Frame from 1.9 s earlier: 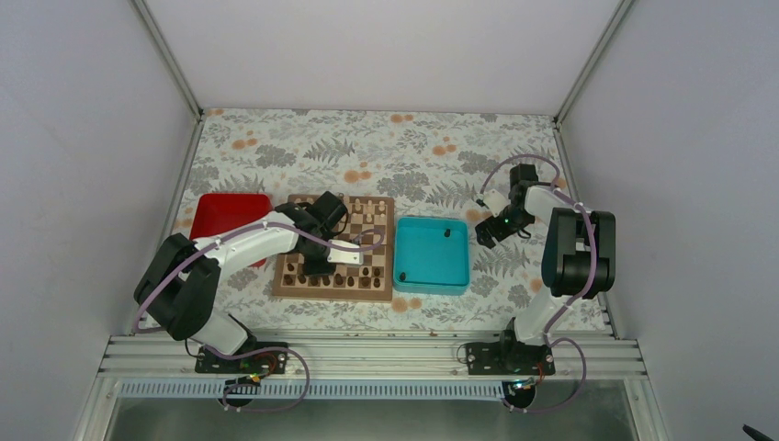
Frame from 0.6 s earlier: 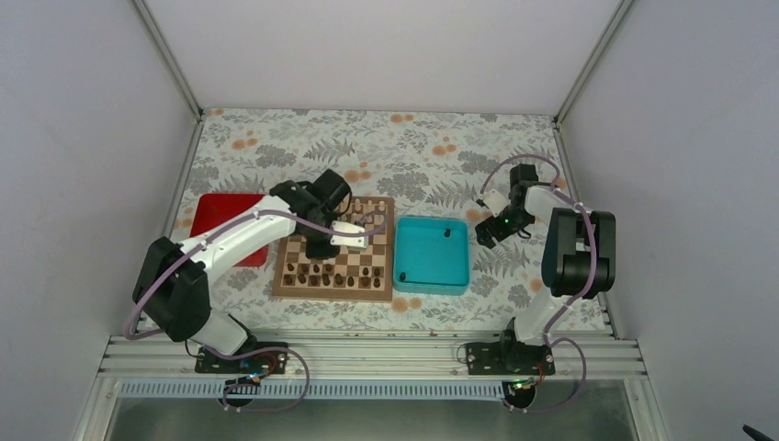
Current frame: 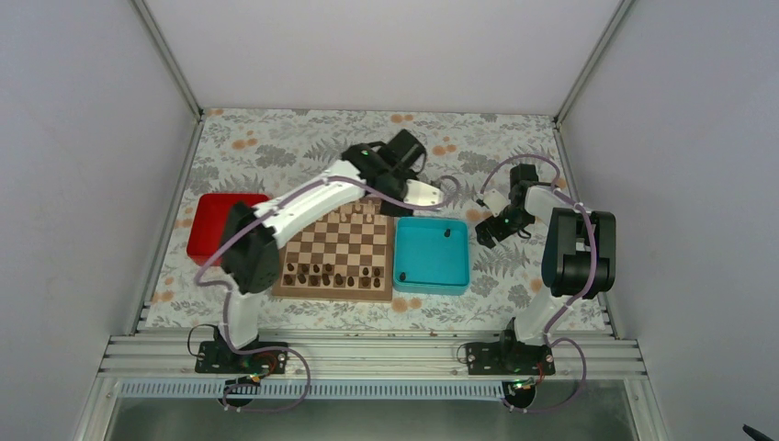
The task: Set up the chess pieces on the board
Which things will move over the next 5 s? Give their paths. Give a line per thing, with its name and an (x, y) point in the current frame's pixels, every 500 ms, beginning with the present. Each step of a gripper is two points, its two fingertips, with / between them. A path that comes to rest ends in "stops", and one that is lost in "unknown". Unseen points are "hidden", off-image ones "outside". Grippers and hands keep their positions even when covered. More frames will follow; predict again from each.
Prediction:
robot's left gripper: (414, 198)/(411, 214) (449, 221)/(445, 235) (452, 220)/(449, 234) (454, 222)/(452, 235) (450, 225)/(448, 238) (442, 198)/(442, 207) (433, 179)/(433, 179) (423, 187)/(423, 187) (420, 181)/(420, 181) (405, 151)/(405, 151) (387, 142)/(387, 142)
robot's right gripper: (479, 242)/(505, 226) (480, 241)/(506, 226) (480, 241)/(506, 226) (480, 241)/(506, 226) (481, 240)/(507, 224) (499, 234)/(500, 233) (473, 235)/(473, 234) (463, 235)/(463, 234) (463, 227)/(464, 227) (464, 209)/(465, 208) (463, 207)/(464, 207)

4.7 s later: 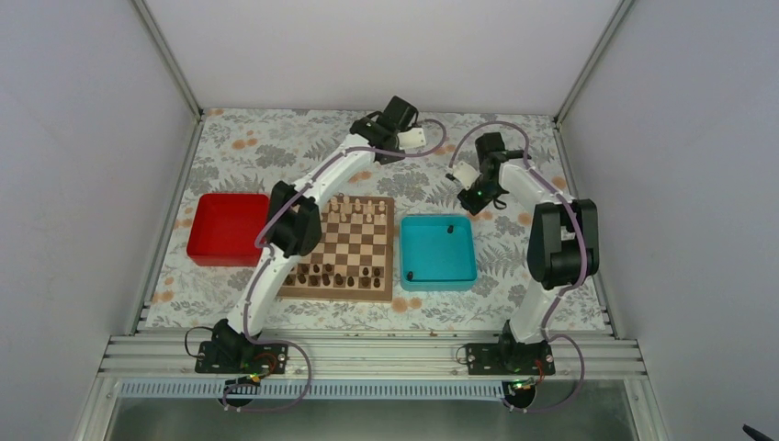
teal tray: (438, 252) (438, 252) (442, 246) (454, 228) (460, 219) (460, 219) (460, 219) (460, 221) (463, 213) stops
dark chess pawn: (450, 229) (450, 229) (452, 223) (458, 204) (461, 195) (461, 195) (461, 195) (460, 196) hidden hidden hidden
dark chess pawn: (410, 275) (410, 275) (416, 270) (435, 254) (444, 246) (444, 246) (444, 246) (448, 247) (466, 241) (478, 237) (484, 235)
robot's left gripper: (392, 144)/(392, 144) (382, 140)/(382, 140) (382, 140)/(382, 140) (393, 138)/(393, 138) (413, 148)/(413, 148) (424, 174)/(424, 174) (427, 176)/(427, 176) (428, 193)/(428, 193) (422, 201)/(422, 201) (422, 221)/(422, 221) (427, 239)/(427, 239)
robot's right gripper: (464, 207)/(464, 206) (458, 226)/(459, 225) (466, 226)/(467, 225) (475, 201)/(475, 201) (480, 185)/(480, 184) (487, 236)/(515, 217) (496, 255)/(525, 240) (493, 247)/(520, 234) (498, 224)/(526, 212) (502, 211)/(529, 200) (504, 200)/(531, 187)

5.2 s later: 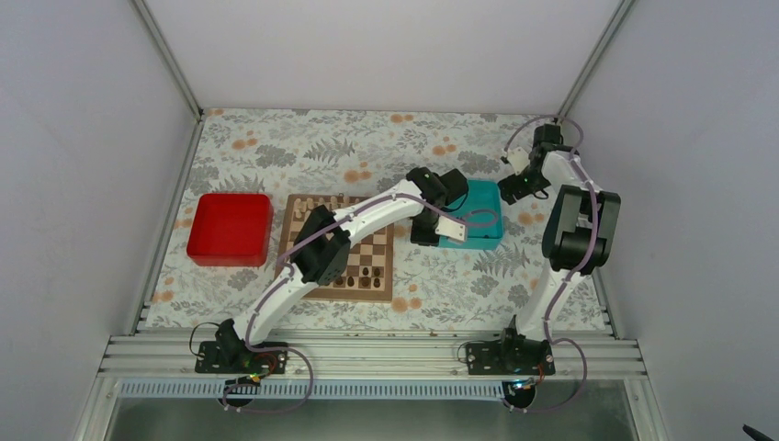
robot's left gripper: (427, 243)/(427, 243) (425, 244)/(425, 244) (428, 181)/(424, 203) (361, 82)/(375, 121) (277, 66)/(310, 96) (259, 74)/(296, 99) (260, 73)/(297, 98) (260, 72)/(297, 98) (254, 69)/(292, 94) stops
robot's right gripper: (503, 198)/(530, 185) (501, 197)/(527, 184) (505, 188)/(527, 172) (463, 205)/(472, 189) (442, 205)/(448, 187) (433, 205)/(437, 187) (431, 201)/(433, 195) (440, 190)/(440, 187) (389, 215)/(389, 212) (358, 249)/(357, 246) (342, 260)/(341, 257)

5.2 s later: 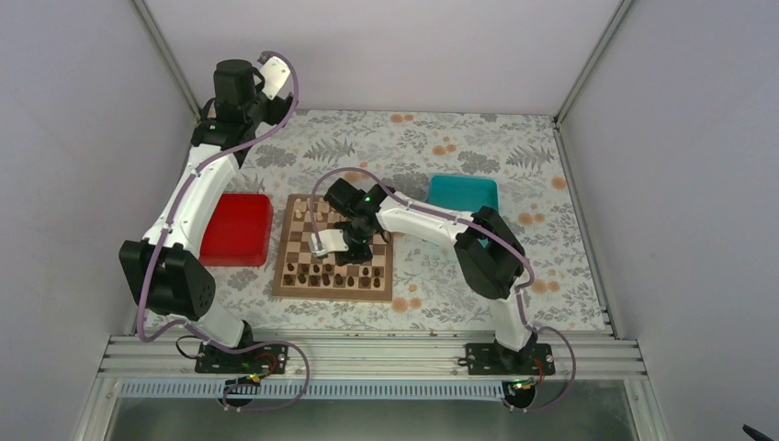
robot's right gripper: (339, 264)/(339, 261) (338, 268)/(337, 265) (338, 271)/(337, 268) (338, 272)/(337, 267) (339, 273)/(337, 267) (351, 265)/(349, 256) (359, 249)/(358, 240) (347, 264)/(345, 256) (345, 269)/(343, 262) (343, 274)/(341, 266) (343, 273)/(342, 268)

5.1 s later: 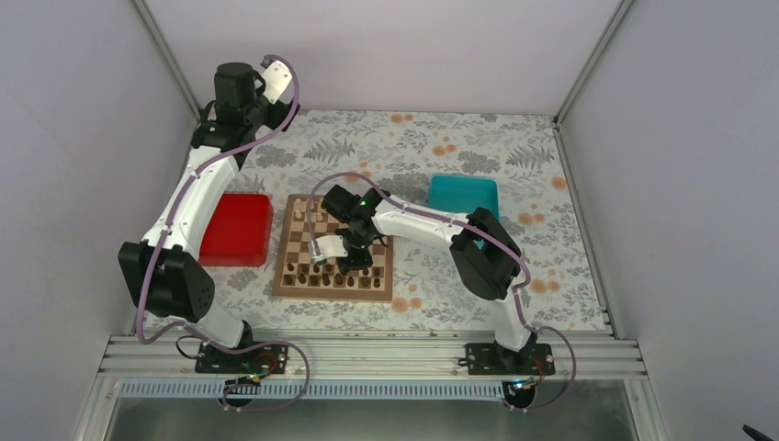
teal tray: (463, 211) (463, 211) (463, 211) (463, 211) (463, 211) (463, 211) (463, 211) (464, 215) (469, 226) stops
dark chess pawn: hidden hidden hidden hidden (482, 233) hidden hidden hidden hidden (500, 224) (497, 215)
robot's left gripper: (255, 73)/(292, 99) (255, 72)/(292, 98) (255, 73)/(293, 99) (255, 73)/(293, 99) (333, 56)/(357, 92) (418, 102)/(433, 137) (436, 120)/(449, 153) (438, 144)/(446, 177) (431, 162)/(435, 194) (431, 172)/(432, 204) (432, 200)/(429, 228)
robot's right gripper: (342, 272)/(341, 268) (340, 269)/(339, 267) (341, 270)/(339, 264) (342, 259)/(340, 251) (423, 198)/(423, 196) (474, 230)/(475, 229) (480, 240)/(481, 239) (484, 251)/(484, 251) (502, 261)/(502, 260) (508, 241)/(509, 240) (512, 218)/(512, 218)

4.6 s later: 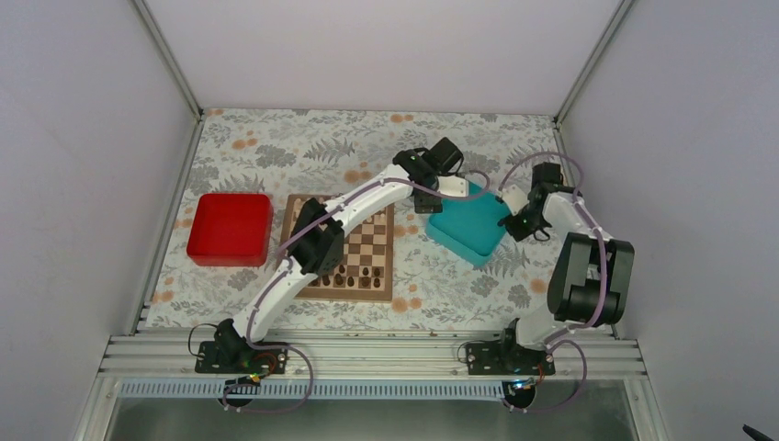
dark chess pawn: (500, 224) (495, 212) (493, 210) (493, 210) (493, 210) hidden hidden hidden hidden hidden hidden
robot's left gripper: (433, 177)/(433, 208) (432, 209)/(428, 237) (436, 226)/(428, 254) (418, 154)/(414, 194) (324, 73)/(345, 114) (281, 74)/(311, 109) (280, 80)/(311, 112) (281, 86)/(311, 118) (279, 89)/(309, 122) (262, 85)/(296, 116) (246, 87)/(284, 116)
robot's right gripper: (512, 230)/(512, 229) (512, 211)/(513, 211) (509, 203)/(510, 202) (496, 197)/(504, 191) (488, 205)/(496, 199) (487, 208)/(494, 202) (491, 209)/(498, 202) (489, 213)/(494, 208) (484, 213)/(486, 212) (432, 198)/(434, 196) (371, 231)/(372, 228)

